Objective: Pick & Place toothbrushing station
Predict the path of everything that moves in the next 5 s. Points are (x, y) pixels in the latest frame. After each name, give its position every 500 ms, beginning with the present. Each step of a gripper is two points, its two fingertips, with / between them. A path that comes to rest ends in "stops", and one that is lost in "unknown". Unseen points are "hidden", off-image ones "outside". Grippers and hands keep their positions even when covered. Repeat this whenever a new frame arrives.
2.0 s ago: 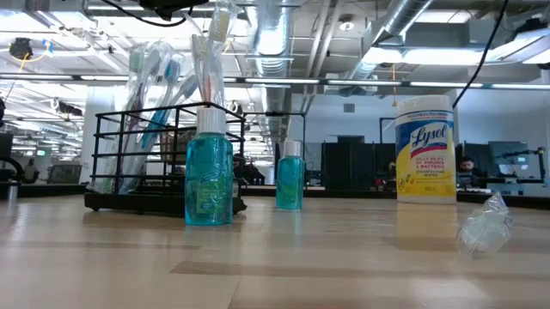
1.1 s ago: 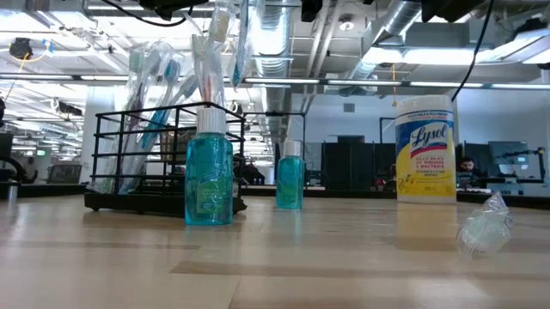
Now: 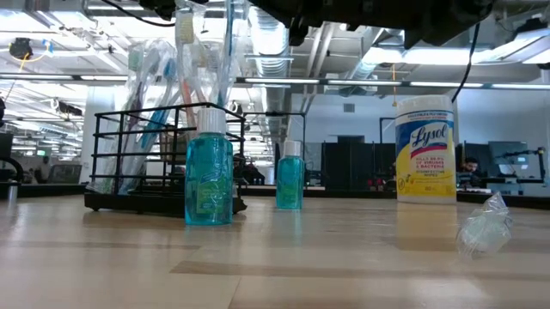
blue toothbrush in clear wrapper: (227, 45) (225, 41) (220, 51) (215, 63) (216, 70) (216, 85) (216, 103) stops
robot's right gripper: outside outside outside (212, 23)/(212, 24) (212, 33)/(212, 34) (208, 56)/(209, 58) (211, 68)/(211, 72) (213, 67)/(214, 73) (235, 70)/(235, 77) (245, 100)/(246, 105) (288, 107)/(290, 111)

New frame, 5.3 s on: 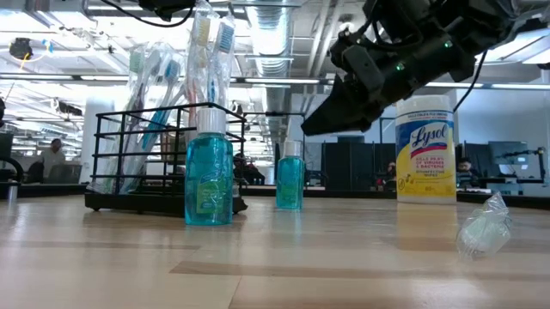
small blue mouthwash bottle: (290, 177) (290, 177) (290, 177) (290, 177) (290, 177) (289, 177) (284, 177) (284, 140) (287, 95) (288, 62) (289, 53)
robot's left gripper: outside outside outside outside outside outside outside outside (213, 10)/(213, 10) (223, 12)/(223, 12) (259, 19)/(256, 13)
robot's right gripper: (301, 131)/(304, 135) (308, 142)/(310, 145) (305, 174)/(308, 175) (295, 180)/(300, 182) (290, 180)/(298, 184) (261, 212)/(266, 210) (267, 207)/(269, 206) (269, 189)/(271, 189) (281, 126)/(282, 127) (278, 85)/(279, 86) (279, 85)/(280, 86)

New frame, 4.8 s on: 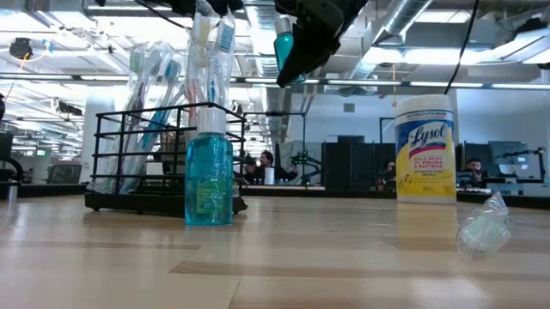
small blue mouthwash bottle: (288, 52) (290, 54) (292, 55) (292, 57) (291, 60) (290, 63) (289, 63) (289, 63) (280, 55) (258, 36) (222, 20)
robot's left gripper: (239, 5)/(237, 1) (272, 25)/(268, 18) (292, 40)/(288, 33) (286, 47)/(282, 43) (285, 47)/(282, 43) (287, 45)/(284, 41) (286, 47)/(284, 45) (285, 47)/(284, 45) (274, 44)/(272, 42) (255, 25)/(253, 22) outside
robot's right gripper: (279, 85)/(279, 86) (281, 87)/(282, 88) (285, 89)/(285, 90) (282, 86)/(282, 87) (281, 86)/(282, 87) (281, 94)/(281, 95) (280, 94)/(281, 95) (280, 94)/(281, 95) (281, 92)/(282, 94) (289, 99)/(289, 101) (290, 101)/(290, 103)

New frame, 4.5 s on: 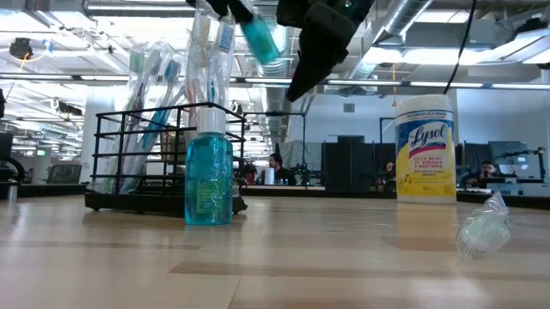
small blue mouthwash bottle: (257, 34) (219, 19) (187, 7) (178, 5) (171, 4) (157, 18) (154, 45) (155, 55) (160, 60) (157, 79) (161, 88)
robot's left gripper: (252, 24)/(249, 21) outside outside outside outside (168, 9)/(158, 1) (161, 38)/(148, 33) (163, 42)/(148, 39) (168, 46)/(154, 42) (163, 73)/(149, 70) (170, 77)/(155, 74)
robot's right gripper: (289, 99)/(289, 101) (290, 101)/(290, 103) (294, 103)/(295, 105) (299, 106)/(299, 108) (309, 111)/(310, 113) (310, 111)/(311, 113) stops

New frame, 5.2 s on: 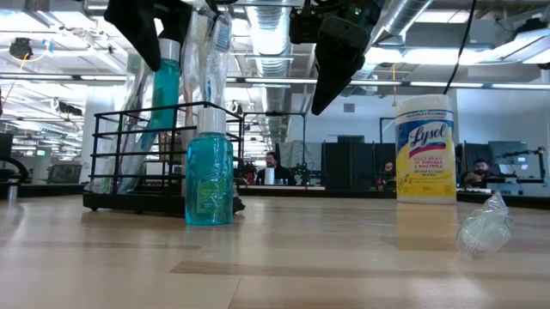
small blue mouthwash bottle: (166, 87) (163, 111) (162, 128) (162, 141) (159, 156) stops
robot's left gripper: (174, 73)/(160, 70) (172, 94)/(158, 92) (175, 115)/(161, 114) (175, 117)/(153, 114) (177, 118)/(157, 115) (184, 90)/(164, 88) (185, 19)/(168, 14) outside outside stops
robot's right gripper: (313, 113)/(314, 115) (318, 115)/(319, 117) (318, 115)/(319, 117) (319, 115)/(319, 117) (319, 115)/(319, 117) (320, 115)/(320, 117) (320, 115)/(320, 117) (303, 100)/(302, 106) (310, 106)/(305, 114) (281, 110)/(275, 119) (260, 155)/(256, 163)

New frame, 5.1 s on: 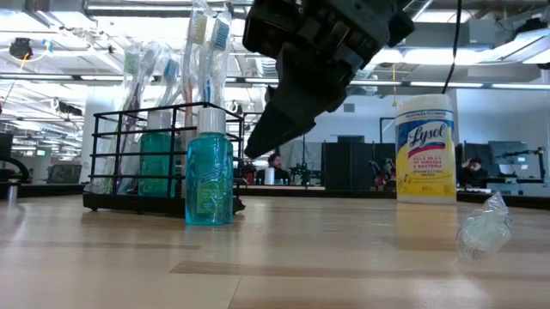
small blue mouthwash bottle: (210, 170) (210, 170) (210, 170) (209, 170) (213, 168) (239, 161) (260, 108) (275, 9) (272, 0) (274, 1) (275, 5)
robot's right gripper: (252, 147)/(249, 156) (239, 140)/(236, 155) (215, 175)/(216, 184) (199, 195)/(202, 201) (201, 202)/(202, 203) (227, 199)/(227, 200) (255, 131)/(254, 135) (268, 15)/(267, 23) outside (269, 12)/(268, 17) (268, 14)/(268, 20)

